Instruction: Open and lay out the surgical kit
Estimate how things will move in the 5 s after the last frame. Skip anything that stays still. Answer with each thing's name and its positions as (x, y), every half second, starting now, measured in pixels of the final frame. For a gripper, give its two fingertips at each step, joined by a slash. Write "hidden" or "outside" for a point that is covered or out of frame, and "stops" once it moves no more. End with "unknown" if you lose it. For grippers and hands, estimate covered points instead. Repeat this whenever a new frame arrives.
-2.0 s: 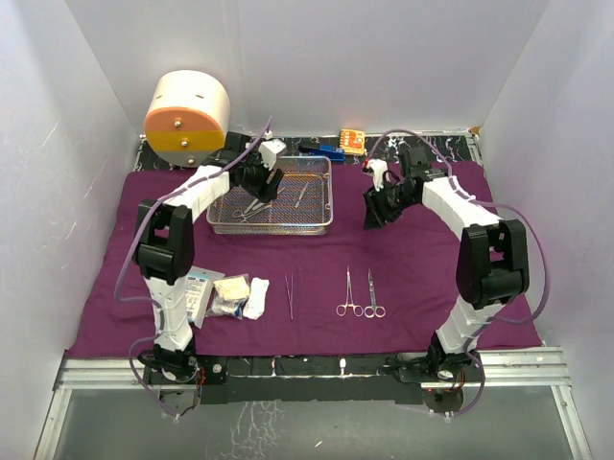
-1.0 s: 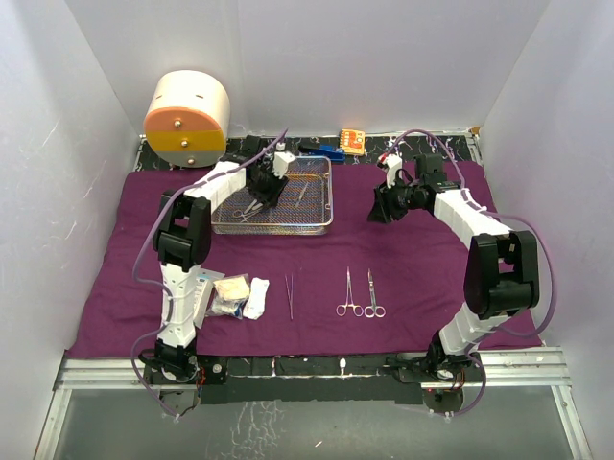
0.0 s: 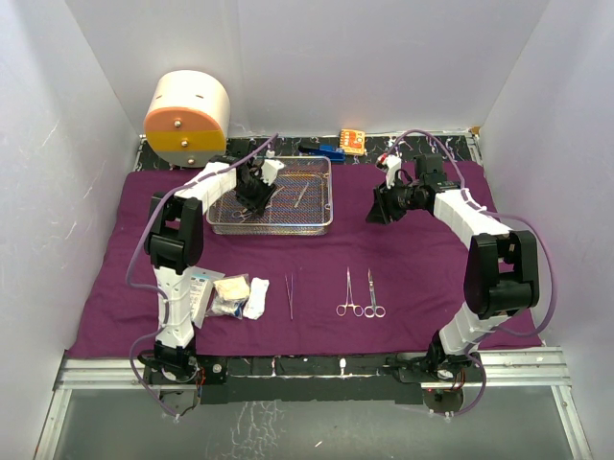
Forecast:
steel ring-handled forceps: (252, 212) (252, 212) (252, 212) (252, 212) (252, 212) (252, 212) (253, 212) (254, 212) (258, 214) (264, 215) (267, 212)
robot's left gripper: (255, 210)/(262, 215) (257, 210)/(264, 216) (265, 216)/(270, 220) (256, 207)/(263, 212) (251, 208)/(257, 213) (250, 211)/(257, 216) (251, 212)/(256, 216) (254, 214)/(256, 215) (256, 215)/(258, 216) (263, 217)/(264, 219) (267, 214)/(269, 215)
robot's right gripper: (367, 219)/(373, 214) (366, 224)/(372, 219) (366, 225)/(372, 221) (366, 226)/(372, 222) (366, 227)/(372, 222) (366, 227)/(372, 223) (366, 227)/(372, 223) (366, 228)/(372, 223) (366, 228)/(372, 223) (365, 225)/(371, 220) (355, 212)/(361, 209)

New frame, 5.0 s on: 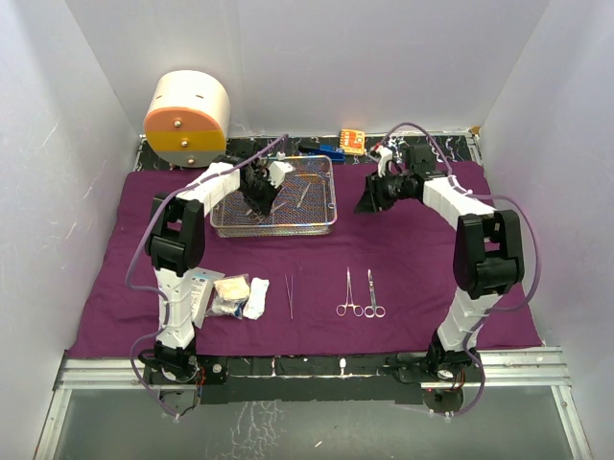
steel ring-handled forceps: (267, 212) (273, 207) (277, 207) (282, 205) (282, 205) (282, 205) (282, 203) (282, 201) (282, 200) (284, 197) (288, 190)
robot's left gripper: (268, 214)/(269, 215) (274, 199)/(276, 201) (279, 201)/(280, 202) (280, 200)/(282, 201) (283, 193)/(291, 204) (287, 196)/(293, 208) (287, 199)/(291, 206) (288, 200)/(290, 203) (289, 200)/(290, 202) (290, 195)/(291, 197) (293, 186)/(294, 188)
robot's right gripper: (353, 210)/(359, 207) (311, 178)/(319, 177) (297, 182)/(305, 182) (297, 182)/(304, 182) (334, 175)/(341, 175) (347, 178)/(354, 178) (348, 184)/(354, 184) (349, 185)/(355, 186) (349, 185)/(354, 185) (347, 181)/(352, 181) (339, 184)/(343, 181)

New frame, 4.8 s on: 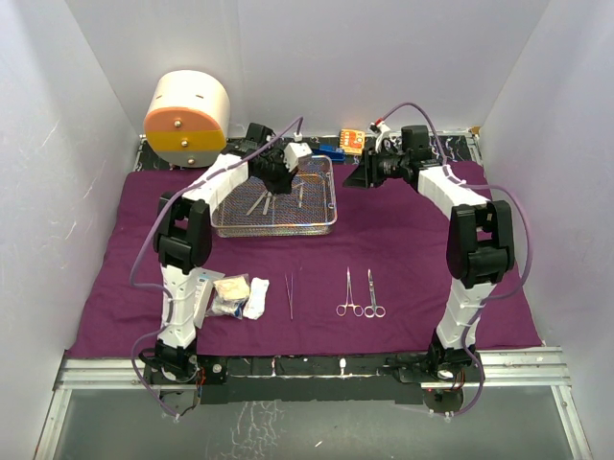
steel ring-handled forceps: (285, 194) (294, 183) (313, 201) (317, 203) (321, 210) (321, 211) (321, 212) (321, 215) (320, 223) (338, 241) (378, 267)
robot's left gripper: (290, 190)/(292, 192) (303, 179)/(304, 181) (319, 199)/(320, 201) (323, 202)/(323, 203) (325, 209)/(326, 210) (327, 211)/(327, 212) (328, 213)/(328, 214) (328, 215)/(328, 216) (328, 217)/(328, 219) (327, 210)/(328, 219) (316, 211)/(319, 223)
robot's right gripper: (342, 183)/(347, 181) (336, 177)/(340, 171) (334, 189)/(335, 177) (335, 205)/(334, 194) (335, 207)/(333, 196) (335, 208)/(333, 199) (335, 208)/(334, 202) (335, 210)/(334, 207) (337, 214)/(336, 212) (352, 234)/(351, 232) (393, 260)/(394, 258)

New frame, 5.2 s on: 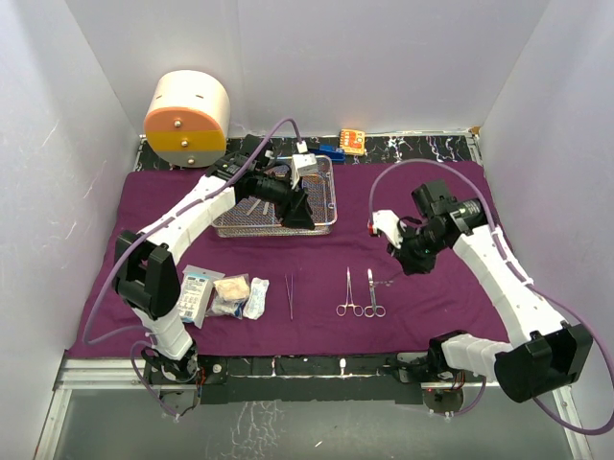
steel ring-handled forceps: (393, 277) (408, 299) (410, 302) (408, 299) (404, 301) (399, 303) stops
robot's right gripper: (405, 272)/(406, 270) (423, 291)/(424, 289) (420, 294)/(421, 292) (414, 285)/(415, 282) (408, 281)/(410, 277) (400, 279)/(401, 276) (391, 271)/(393, 269) (385, 280)/(388, 276) (394, 293)/(398, 284) (395, 310)/(400, 286) (394, 316)/(396, 288)

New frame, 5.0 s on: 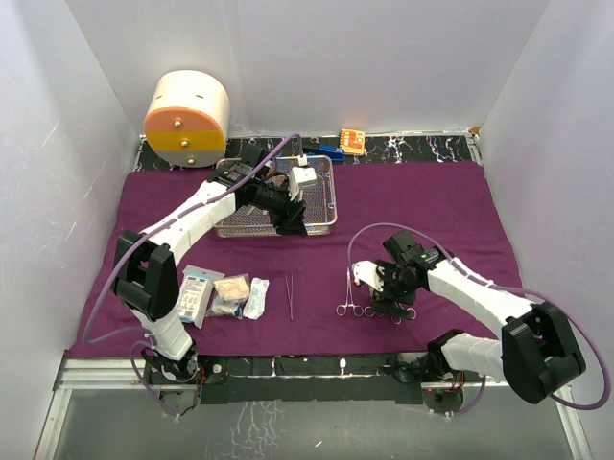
robot's left gripper: (304, 220)/(307, 234) (303, 220)/(307, 234) (303, 220)/(307, 234) (304, 221)/(308, 235) (304, 221)/(308, 235) (304, 221)/(308, 235) (304, 222)/(308, 236) (304, 224)/(307, 237) (303, 239)/(307, 253) (322, 271)/(323, 286) (325, 303)/(324, 319)
robot's right gripper: (394, 316)/(396, 288) (393, 314)/(395, 285) (393, 314)/(396, 285) (393, 314)/(396, 286) (393, 313)/(396, 287) (391, 310)/(395, 284) (386, 306)/(390, 282) (391, 302)/(397, 279) (415, 292)/(427, 273) (424, 302)/(434, 284) (425, 305)/(434, 286)

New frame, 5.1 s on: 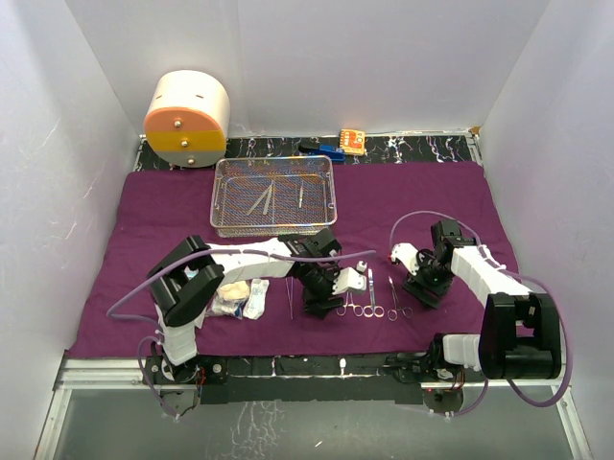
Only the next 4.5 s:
robot's left gripper: (325, 303)/(324, 319) (324, 308)/(322, 324) (330, 306)/(327, 323) (331, 296)/(329, 316) (326, 285)/(325, 306) (326, 285)/(324, 306) (320, 280)/(320, 300) (311, 270)/(312, 289) stops
robot's right gripper: (425, 306)/(434, 287) (415, 293)/(426, 275) (407, 289)/(417, 273) (390, 279)/(399, 267) (394, 287)/(402, 275) (393, 292)/(402, 276) (391, 303)/(398, 277) (389, 311)/(393, 280) stops

